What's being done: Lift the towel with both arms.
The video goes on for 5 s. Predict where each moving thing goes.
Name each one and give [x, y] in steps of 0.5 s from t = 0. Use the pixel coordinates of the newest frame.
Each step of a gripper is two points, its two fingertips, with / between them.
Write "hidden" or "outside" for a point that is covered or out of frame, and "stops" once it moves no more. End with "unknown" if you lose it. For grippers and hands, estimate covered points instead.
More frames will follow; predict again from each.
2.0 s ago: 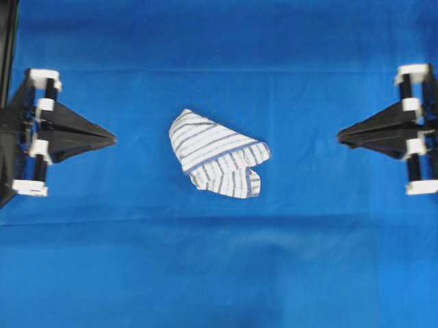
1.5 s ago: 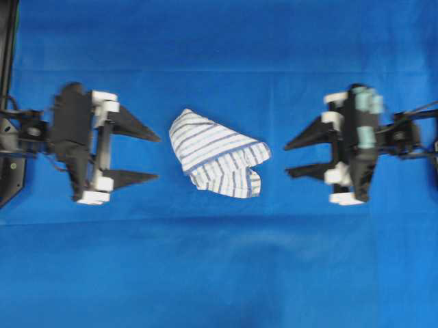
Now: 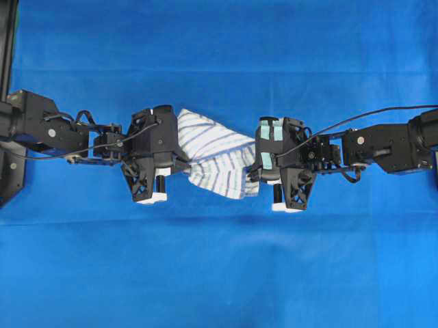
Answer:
blue-striped white towel: [218, 156] [223, 147] [225, 134] [226, 119] [226, 120] [222, 147] [220, 163] [220, 163] [220, 163] [220, 161] [221, 150]
robot's left gripper: [194, 163]/[194, 168] [197, 152]/[197, 157] [179, 121]/[179, 128] [176, 116]/[175, 123] [177, 101]/[173, 142] [177, 99]/[170, 164] [189, 140]/[184, 191] [197, 158]/[194, 201] [200, 163]/[197, 203] [200, 179]/[200, 186] [204, 156]/[203, 164]
robot's right gripper: [247, 179]/[248, 167] [246, 160]/[246, 145] [281, 119]/[282, 100] [287, 109]/[287, 89] [284, 130]/[284, 70] [275, 140]/[277, 79] [257, 188]/[258, 141] [243, 222]/[242, 180] [238, 228]/[238, 188] [237, 210]/[237, 196] [234, 174]/[236, 158]

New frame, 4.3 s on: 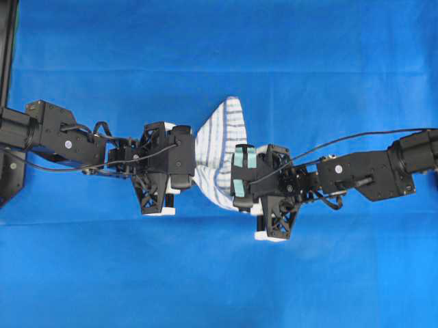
blue-striped white towel: [220, 162] [221, 161] [219, 120] [219, 80] [217, 72] [213, 93] [209, 131] [208, 139] stops
robot's left gripper: [200, 177]/[200, 188] [203, 175]/[203, 182] [194, 121]/[194, 131] [172, 72]/[172, 84] [177, 71]/[177, 84] [174, 37]/[172, 113] [181, 70]/[179, 136] [188, 124]/[184, 179] [196, 155]/[190, 202] [195, 165]/[189, 207] [193, 180]/[192, 185]
robot's right gripper: [237, 214]/[237, 193] [235, 199]/[236, 184] [244, 125]/[247, 106] [265, 67]/[269, 43] [266, 65]/[270, 41] [261, 77]/[275, 10] [257, 102]/[269, 42] [249, 162]/[254, 114] [234, 191]/[236, 149] [230, 199]/[230, 159] [228, 170]/[229, 158]

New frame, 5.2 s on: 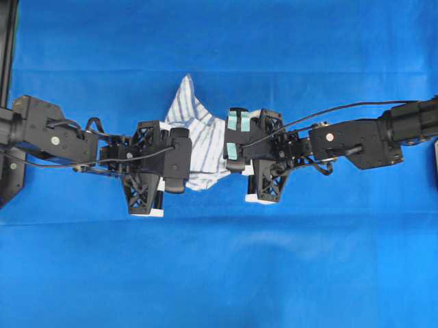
blue-striped white towel: [204, 141] [207, 146] [212, 126] [214, 113] [214, 104] [240, 158] [240, 159] [240, 159] [240, 159] [238, 157] [235, 154]
robot's left gripper: [191, 180]/[190, 184] [188, 168]/[187, 173] [162, 125]/[161, 132] [154, 101]/[153, 109] [153, 98]/[152, 106] [146, 64]/[139, 141] [176, 118]/[168, 180] [213, 171]/[203, 223] [229, 187]/[221, 232] [230, 192]/[224, 224] [226, 203]/[225, 206]
robot's right gripper: [228, 169]/[229, 157] [238, 146]/[240, 131] [261, 110]/[264, 93] [275, 82]/[279, 61] [276, 83]/[280, 62] [280, 100]/[293, 35] [272, 149]/[281, 94] [272, 192]/[275, 147] [275, 208]/[276, 168] [271, 206]/[272, 168] [268, 188]/[268, 174]

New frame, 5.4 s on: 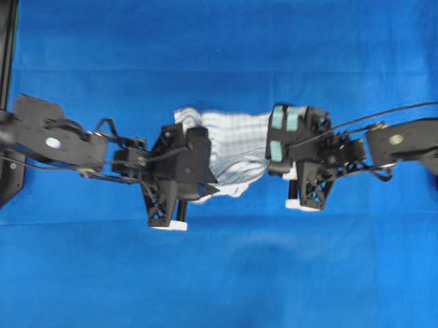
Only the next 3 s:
blue-striped white towel: [233, 152] [211, 137] [193, 107] [213, 103] [258, 115] [279, 135] [283, 150]
robot's left gripper: [224, 191]/[224, 195] [190, 139]/[189, 143] [129, 80]/[129, 85] [123, 76]/[123, 82] [117, 42]/[115, 106] [116, 35]/[113, 111] [150, 82]/[149, 142]
robot's right gripper: [266, 174]/[268, 159] [266, 127]/[270, 107] [260, 89]/[265, 64] [259, 87]/[264, 62] [260, 95]/[269, 46] [259, 99]/[273, 28] [258, 133]/[268, 74]

